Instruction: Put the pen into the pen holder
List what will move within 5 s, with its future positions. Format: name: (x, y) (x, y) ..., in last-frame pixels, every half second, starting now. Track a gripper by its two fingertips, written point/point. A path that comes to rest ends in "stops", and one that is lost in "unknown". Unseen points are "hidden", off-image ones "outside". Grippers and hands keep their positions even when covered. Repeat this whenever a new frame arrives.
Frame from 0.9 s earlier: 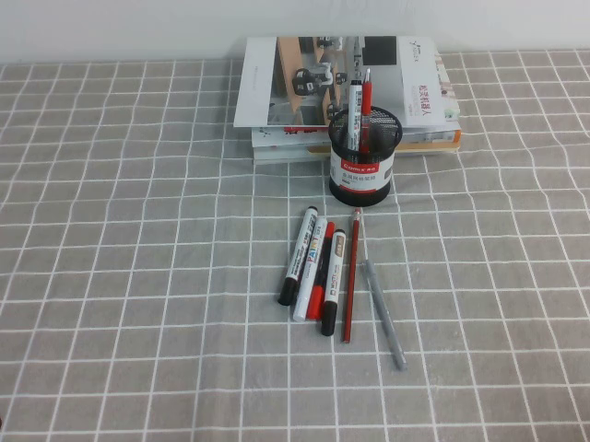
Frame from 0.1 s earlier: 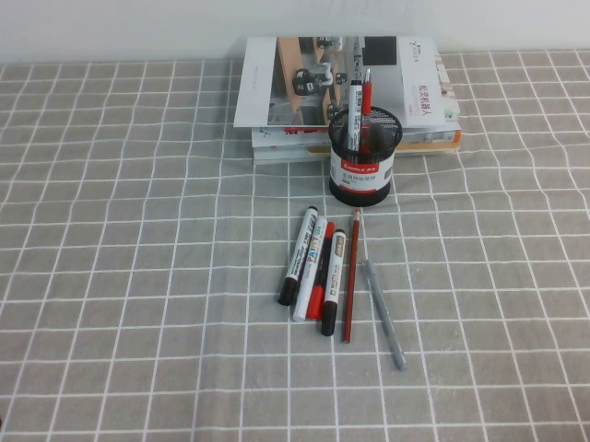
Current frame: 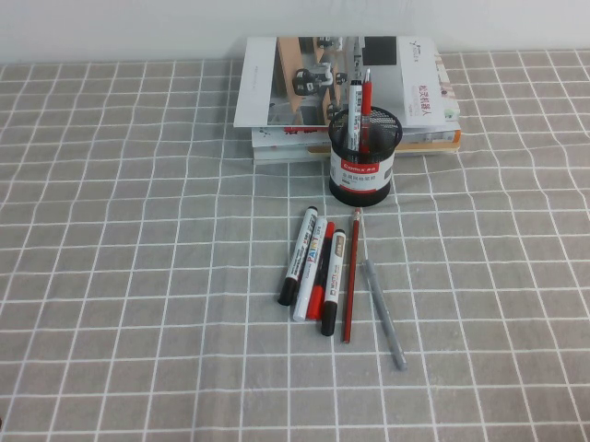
silver-gray pen: (385, 315) (385, 315) (385, 315) (385, 315) (385, 315) (385, 315) (385, 315) (385, 315) (386, 315) (396, 311) (363, 185)
robot's right gripper: outside outside outside outside (571, 270)/(571, 270) (392, 264)/(392, 264) (360, 267)/(385, 259) (365, 285)/(386, 278) (369, 284)/(389, 276) (375, 286)/(387, 282) (337, 128)/(343, 127)

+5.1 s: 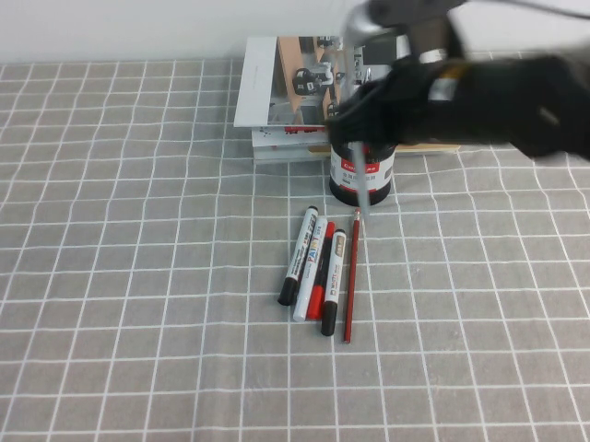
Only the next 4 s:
silver-gray pen: (358, 166) (389, 53) (398, 89) (396, 115) (380, 128) (373, 133) stops
robot's right gripper: (350, 113)/(356, 111) (386, 22)/(393, 20) (394, 52)/(425, 51) outside (463, 97)/(463, 97) outside outside outside outside

